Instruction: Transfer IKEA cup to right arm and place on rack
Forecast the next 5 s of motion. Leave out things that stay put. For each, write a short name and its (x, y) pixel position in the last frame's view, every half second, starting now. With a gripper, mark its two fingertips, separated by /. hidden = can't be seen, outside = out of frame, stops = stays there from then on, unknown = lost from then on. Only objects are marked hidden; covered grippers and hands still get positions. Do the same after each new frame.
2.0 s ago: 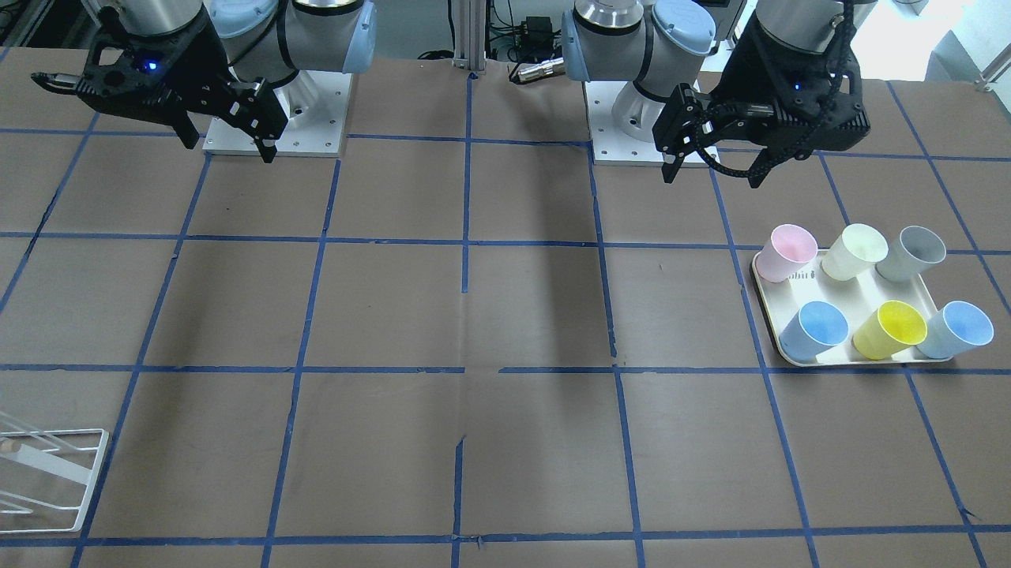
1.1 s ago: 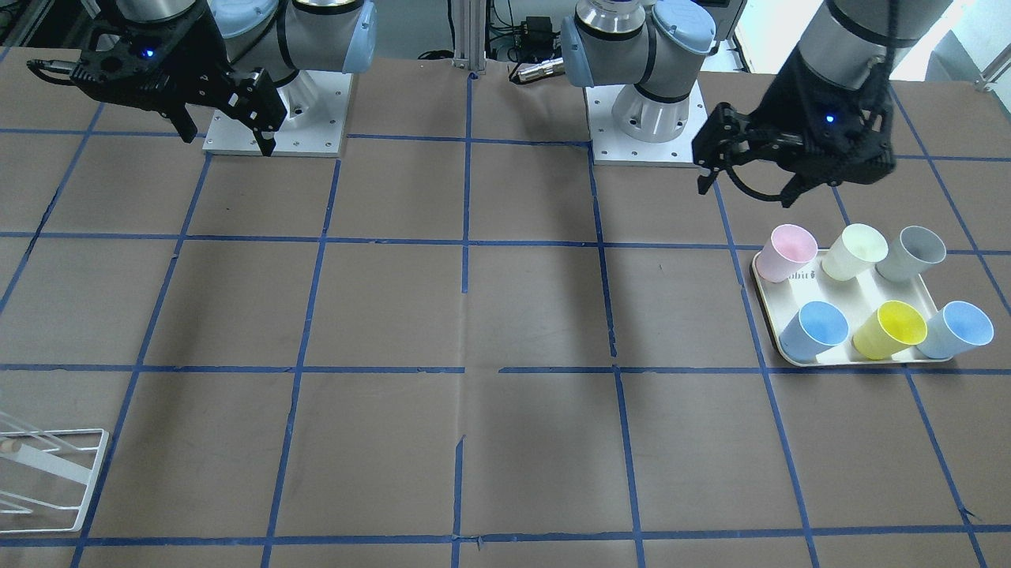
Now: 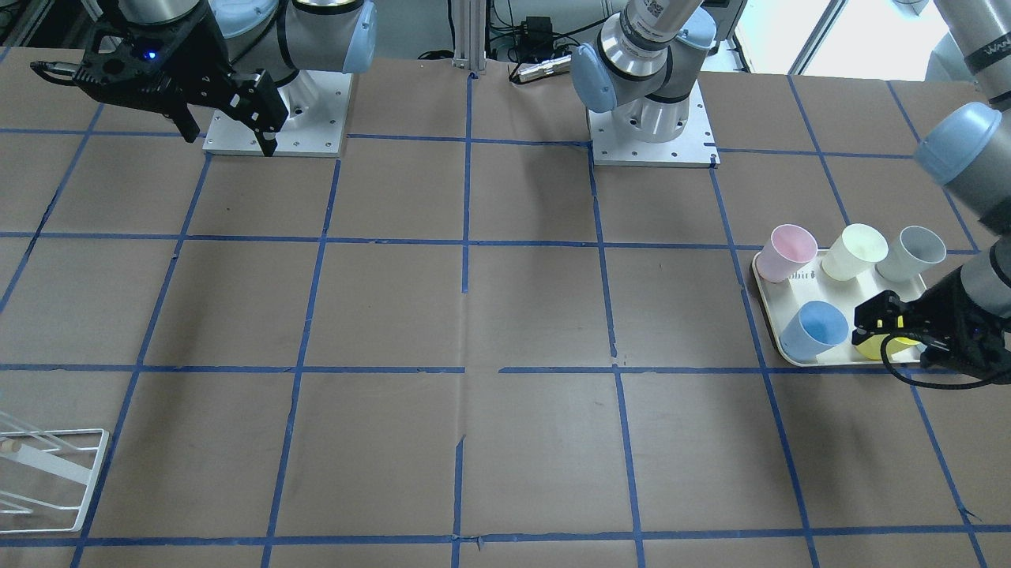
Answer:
light blue plastic cup: (814, 330) (814, 330) (814, 330) (814, 330) (814, 330) (814, 330) (814, 330) (818, 323) (818, 312) (781, 277) (671, 204)
robot's left gripper: (918, 360)/(855, 339) (888, 363)/(831, 342) (873, 354)/(819, 334) (868, 348)/(815, 331) (863, 345)/(815, 332) (852, 341)/(811, 332) (852, 337)/(818, 330) (833, 333)/(830, 332) (849, 319)/(847, 319) (807, 285)/(806, 284) (689, 213)/(688, 212)
robot's right gripper: (269, 151)/(199, 138) (270, 151)/(200, 139) (273, 147)/(204, 136) (366, 113)/(307, 127) (420, 70)/(371, 107) (451, 35)/(417, 94) (462, 42)/(441, 102) (443, 40)/(435, 100) (433, 45)/(431, 110) (433, 43)/(435, 106) (432, 42)/(438, 102)

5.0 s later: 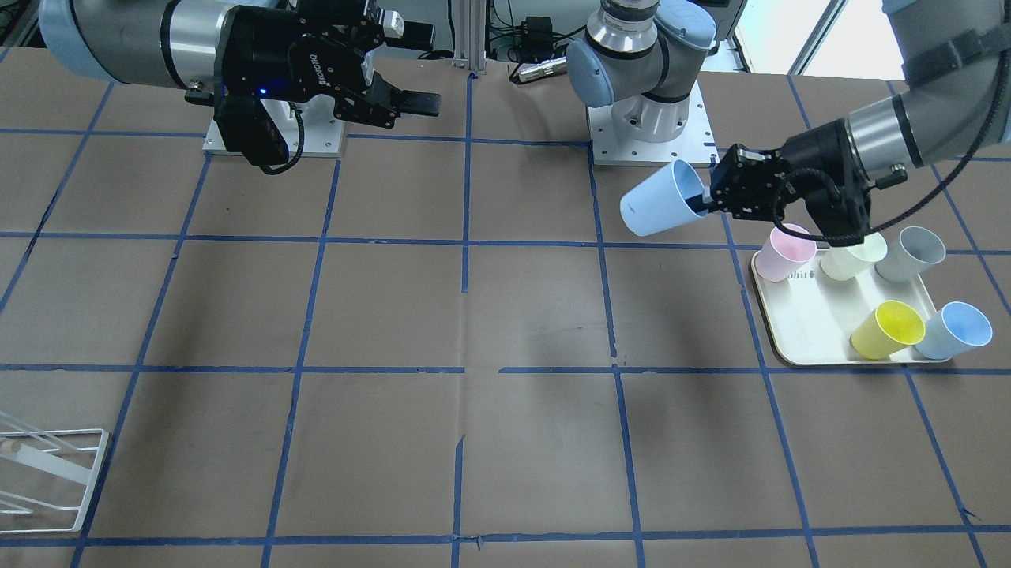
light blue plastic cup: (663, 199) (562, 113) (525, 81) (498, 57) (479, 40) (477, 36) (477, 36) (477, 35) (440, 50) (387, 73) (292, 114)
robot's left gripper: (681, 207)/(680, 206) (582, 133)/(581, 132) (532, 92)/(532, 90) (505, 78)/(504, 76) (492, 66)/(492, 64) (491, 63)/(491, 61) (490, 63)/(490, 61) (490, 63)/(490, 60) (490, 78)/(490, 38) (509, 95)/(511, 24) (529, 121)/(515, 65)
robot's right gripper: (432, 42)/(438, 102) (431, 46)/(437, 105) (427, 51)/(435, 109) (428, 57)/(435, 110) (431, 47)/(439, 97) (436, 20)/(443, 71) (442, 23)/(447, 68) (447, 30)/(451, 65) (433, 37)/(438, 72) (357, 69)/(367, 100) (288, 100)/(279, 123)

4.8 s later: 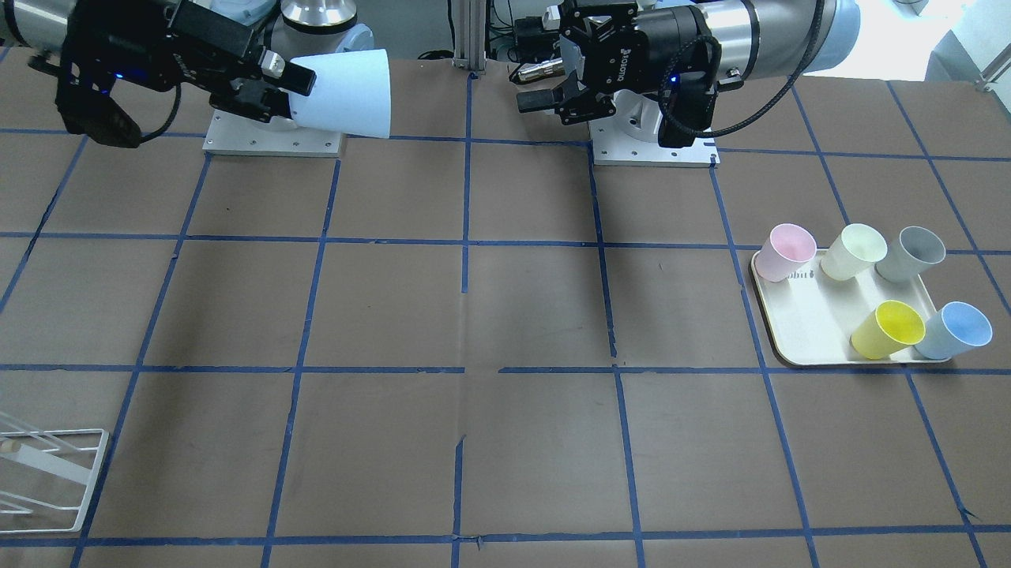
light blue plastic cup: (341, 93) (241, 136) (142, 180) (67, 252) (10, 315) (2, 355) (2, 370) (3, 385) (7, 397) (15, 405) (24, 409)
robot's left gripper: (515, 100)/(513, 34) (554, 154)/(527, 114) (616, 218)/(571, 201) (666, 243)/(600, 236) (693, 201)/(616, 195) (738, 197)/(659, 198) (742, 180)/(664, 179) (743, 180)/(666, 178) (747, 184)/(669, 182) (748, 188)/(670, 187) (747, 195)/(672, 194)
robot's right gripper: (318, 86)/(324, 113) (254, 120)/(231, 137) (152, 166)/(107, 171) (61, 218)/(2, 220) outside outside outside outside outside (10, 392)/outside (21, 396)/outside

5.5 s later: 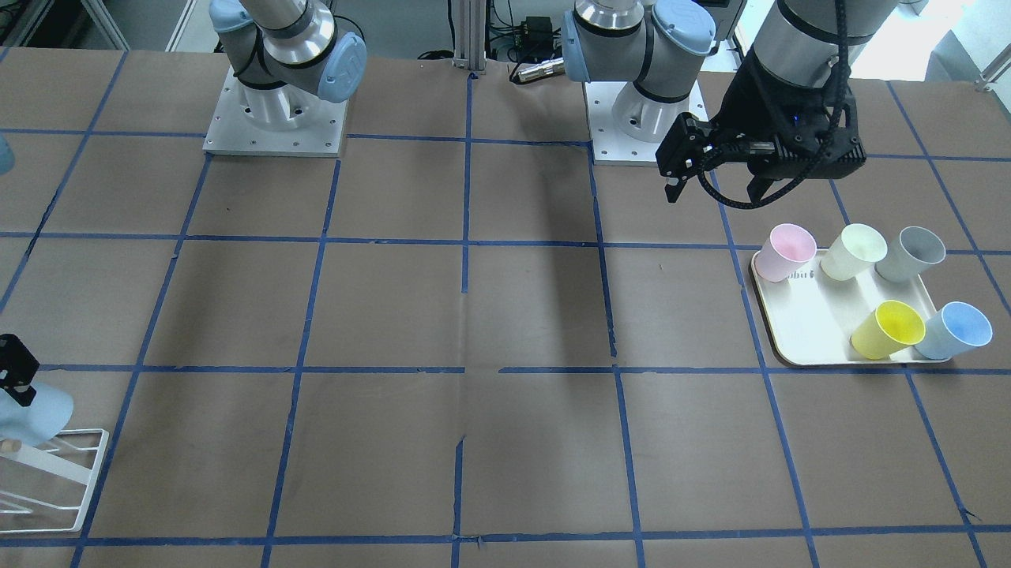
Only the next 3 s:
robot's right gripper: (27, 396)/outside (26, 375)/outside (66, 268)/outside (158, 202)/(82, 199) (235, 164)/(156, 165) (267, 145)/(190, 145) (291, 147)/(217, 147)

